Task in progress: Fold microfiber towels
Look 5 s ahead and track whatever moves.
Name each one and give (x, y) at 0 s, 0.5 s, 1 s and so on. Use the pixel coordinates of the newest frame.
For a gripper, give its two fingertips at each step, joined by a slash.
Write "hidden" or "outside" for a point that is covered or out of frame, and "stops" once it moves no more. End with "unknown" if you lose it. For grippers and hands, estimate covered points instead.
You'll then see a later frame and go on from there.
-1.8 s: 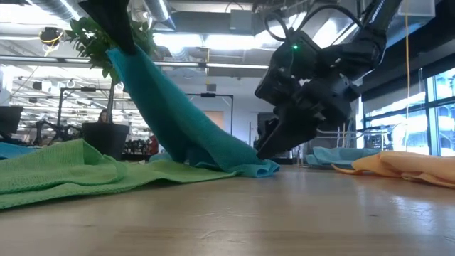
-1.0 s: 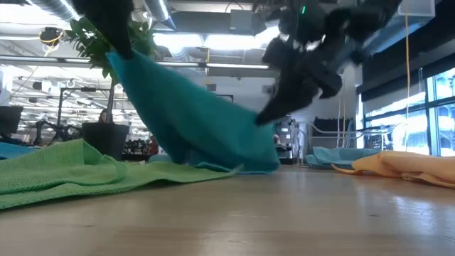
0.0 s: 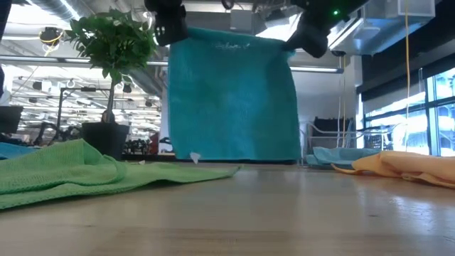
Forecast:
teal microfiber towel: (232, 100) (238, 104) (251, 111) (271, 130) (260, 149) (260, 156) (260, 164) (255, 164) (255, 165) (255, 166) (261, 167)
robot's left gripper: (182, 33)/(182, 33) (175, 45)/(175, 45) (151, 48)/(151, 48) (121, 116)/(121, 116) (158, 123)/(158, 123) (157, 147)/(157, 147) (158, 153)/(158, 153) (160, 145)/(160, 145) (162, 130)/(158, 140) (166, 136)/(157, 145) (164, 147)/(155, 157)
robot's right gripper: (284, 49)/(284, 49) (280, 59)/(280, 59) (355, 84)/(354, 85) (409, 110)/(407, 111) (338, 135)/(337, 135) (330, 160)/(330, 160) (325, 160)/(325, 159) (326, 161)/(321, 154) (325, 146)/(321, 138) (314, 106)/(304, 107) (361, 191)/(343, 184)

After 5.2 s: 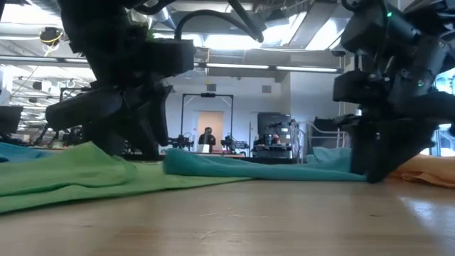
teal microfiber towel: (266, 167) (307, 168) (301, 168) (290, 167) (285, 168) (286, 168) (288, 168) (280, 171) (267, 175) stops
green microfiber towel: (87, 177) (108, 187) (104, 187) (87, 183) (55, 162) (48, 157) stops
blue microfiber towel: (18, 153) (34, 158) (33, 158) (17, 156) hidden hidden hidden hidden hidden hidden hidden
robot's left gripper: (165, 147)/(156, 157) (177, 139)/(171, 150) (140, 174)/(134, 184) (105, 167)/(98, 179) (25, 146)/(13, 159) (39, 110)/(33, 122) (101, 87)/(100, 97) (112, 84)/(113, 92) (117, 86)/(119, 94) (142, 83)/(145, 91) (206, 107)/(207, 115)
robot's right gripper: (383, 191)/(365, 187) (366, 136)/(352, 136) (304, 143)/(298, 138) (326, 186)/(319, 181) (324, 187)/(316, 180) (309, 152)/(302, 149) (250, 129)/(246, 128) (226, 183)/(222, 179) (296, 174)/(274, 184) (297, 130)/(275, 130) (293, 197)/(275, 189)

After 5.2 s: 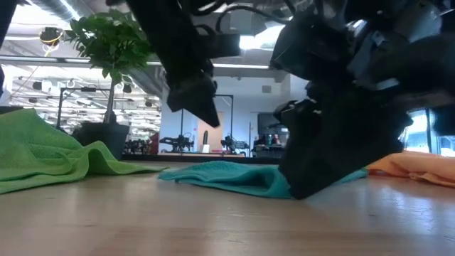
teal microfiber towel: (266, 178) (264, 181) (264, 181) (267, 181) (267, 180) (266, 180) (266, 179) (265, 176) (265, 172) (262, 166) (257, 160)
robot's left gripper: (216, 120)/(218, 127) (234, 138)/(231, 144) (225, 180)/(217, 189) (222, 180)/(213, 189) (220, 172)/(213, 181) (222, 171)/(215, 178) (223, 170)/(217, 177) (201, 176)/(192, 184) (181, 108)/(167, 110) (166, 156)/(144, 166) (173, 159)/(147, 173)
robot's right gripper: (304, 199)/(285, 193) (325, 205)/(307, 197) (340, 207)/(322, 201) (350, 200)/(330, 194) (300, 157)/(289, 152) (292, 200)/(282, 188) (268, 209)/(265, 198) (270, 220)/(269, 219) (273, 192)/(272, 191) (251, 158)/(251, 158) (245, 148)/(245, 147)

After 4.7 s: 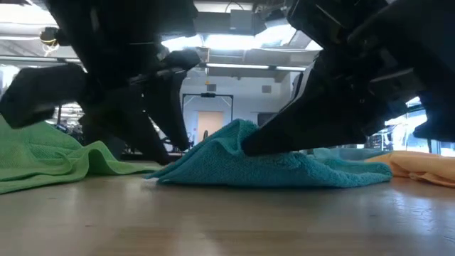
teal microfiber towel: (259, 162) (256, 158) (256, 157) (255, 156) (266, 127) (269, 101) (264, 77) (274, 77) (246, 134) (238, 149) (241, 140)
robot's left gripper: (184, 150)/(167, 163) (183, 159)/(160, 174) (178, 168)/(161, 182) (167, 176)/(166, 176) (182, 87)/(182, 87) (203, 42)/(203, 42) outside outside (182, 92)/(182, 92) (195, 105)/(195, 105) (174, 83)/(174, 83)
robot's right gripper: (246, 149)/(246, 148) (238, 136)/(238, 136) (237, 135)/(237, 134) (258, 128)/(257, 128) (291, 74)/(290, 76) (283, 26)/(283, 25) outside outside (269, 86)/(269, 86) (260, 100)/(260, 100) (284, 82)/(283, 83)

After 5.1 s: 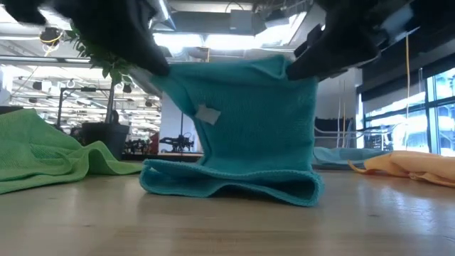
teal microfiber towel: (242, 138) (243, 149) (245, 155) (249, 160) (249, 157) (246, 153) (242, 148) (240, 146) (238, 149) (251, 158) (260, 162)
robot's left gripper: (166, 74)/(166, 74) (154, 103)/(154, 103) (156, 86)/(155, 86) (201, 70)/(196, 66) (230, 114)/(224, 110) (236, 112)/(232, 109) (211, 90)/(209, 85) (212, 67)/(212, 61) (203, 76)/(204, 72) (190, 80)/(190, 78) (185, 72)/(183, 70)
robot's right gripper: (290, 75)/(289, 76) (297, 126)/(296, 127) (322, 136)/(319, 138) (310, 112)/(308, 113) (290, 111)/(289, 112) (256, 71)/(255, 72) (259, 82)/(259, 83) (245, 68)/(245, 68) (233, 77)/(233, 77) (262, 105)/(263, 105) (270, 117)/(271, 116)

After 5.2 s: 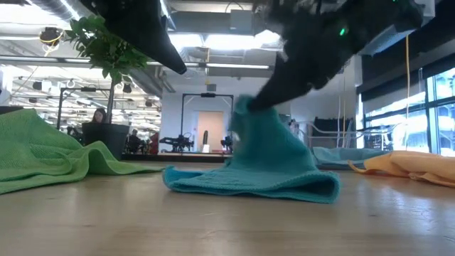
teal microfiber towel: (262, 161) (264, 154) (291, 171) (321, 183) (328, 187) (328, 187) (328, 187) (326, 188) (306, 194) (264, 197) (233, 193)
robot's left gripper: (185, 72)/(183, 70) (183, 71)/(182, 69) (184, 70)/(183, 68) (184, 71)/(183, 68) (183, 72)/(181, 70) (225, 93)/(222, 87) (239, 161)/(236, 162) (242, 159)/(239, 161) (241, 158)/(240, 160) (235, 163)/(234, 166) (197, 147)/(196, 156)
robot's right gripper: (250, 108)/(251, 108) (287, 99)/(286, 100) (337, 121)/(334, 122) (411, 140)/(358, 152) outside/(406, 161) (350, 147)/(335, 146) (314, 131)/(309, 135) (331, 152)/(328, 183) (326, 171)/(322, 203) (289, 198)/(287, 215) (291, 209)/(290, 210)

